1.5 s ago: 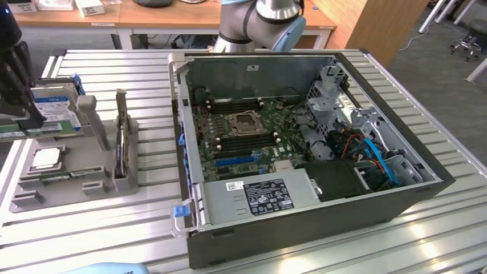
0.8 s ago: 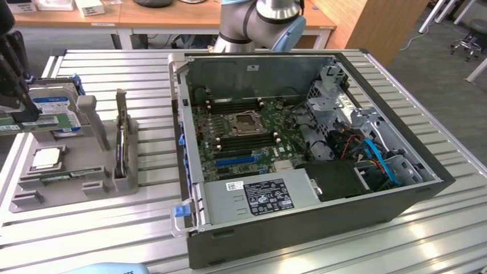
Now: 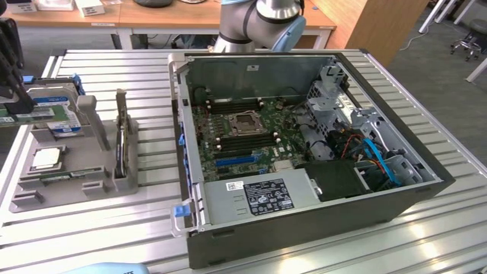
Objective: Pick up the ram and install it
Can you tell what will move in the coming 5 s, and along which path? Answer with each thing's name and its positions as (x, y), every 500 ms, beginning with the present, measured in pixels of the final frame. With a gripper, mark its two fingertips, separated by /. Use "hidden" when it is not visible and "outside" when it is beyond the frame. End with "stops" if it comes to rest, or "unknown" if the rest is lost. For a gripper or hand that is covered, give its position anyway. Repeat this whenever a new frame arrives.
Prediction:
green RAM stick: (8, 116) (7, 116) (7, 115) (9, 115) (19, 114) (30, 113) (41, 113) (52, 112) (62, 112) (71, 111) (80, 110)
gripper: (25, 109)/(25, 110) (23, 106)/(23, 107) (23, 106)/(23, 107) (26, 106)/(26, 107) (35, 105)/(35, 106) (46, 105)/(45, 106) (59, 104)/(59, 105) (71, 103)/(70, 104) (82, 103)/(81, 103) (92, 102)/(92, 103) (100, 102)/(100, 102)

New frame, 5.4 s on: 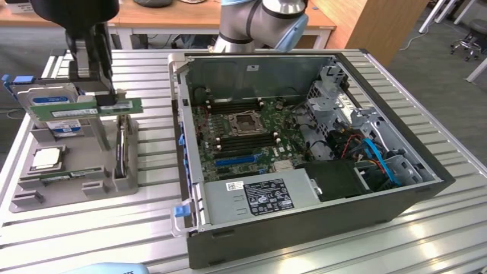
green RAM stick: (88, 110) (96, 109) (103, 108) (111, 108) (118, 108) (125, 107) (132, 107) (139, 106) (145, 106) (151, 106) (158, 105)
gripper: (107, 101)/(107, 102) (115, 101)/(115, 102) (122, 100)/(122, 101) (129, 100)/(129, 101) (137, 99)/(137, 100) (143, 99)/(143, 100) (150, 99)/(150, 99) (156, 98)/(156, 99) (163, 98)/(163, 99) (169, 98)/(169, 98) (174, 97)/(174, 98)

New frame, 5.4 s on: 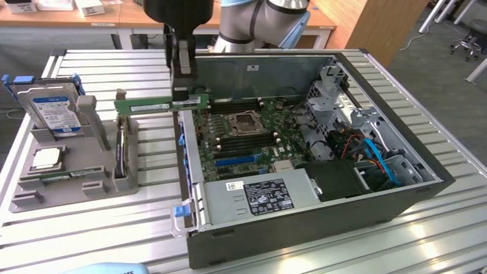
green RAM stick: (163, 105) (169, 104) (175, 104) (182, 103) (188, 103) (195, 102) (201, 102) (208, 102) (214, 101) (220, 101) (227, 100)
gripper: (179, 97)/(179, 98) (186, 97)/(186, 97) (192, 96)/(192, 97) (198, 96)/(198, 97) (204, 95)/(204, 96) (211, 95)/(211, 96) (218, 95)/(218, 95) (224, 94)/(225, 95) (231, 94)/(231, 95) (237, 94)/(237, 94) (243, 93)/(244, 94)

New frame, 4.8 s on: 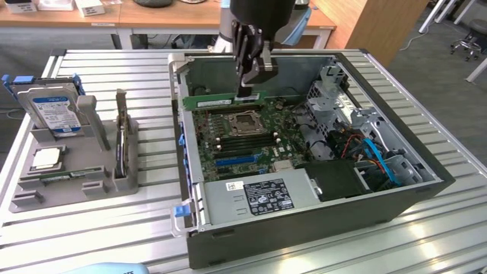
green RAM stick: (224, 100) (231, 100) (237, 100) (243, 99) (250, 99) (256, 99) (261, 99) (266, 98) stops
gripper: (241, 93)/(241, 94) (247, 93)/(247, 94) (253, 93)/(253, 93) (259, 92)/(260, 93) (265, 92)/(266, 93) (271, 91)/(271, 92) (277, 91)/(277, 92) (281, 91)/(281, 92) stops

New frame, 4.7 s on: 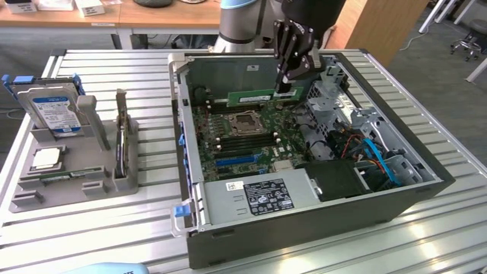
gripper: (280, 89)/(281, 90) (279, 87)/(279, 88) (278, 85)/(278, 86) (276, 83)/(277, 83) (275, 81)/(276, 82) (275, 81)/(276, 82) (275, 84)/(275, 84) (274, 87)/(274, 87) (273, 88)/(274, 89) (274, 88)/(275, 89) (278, 88)/(278, 88)

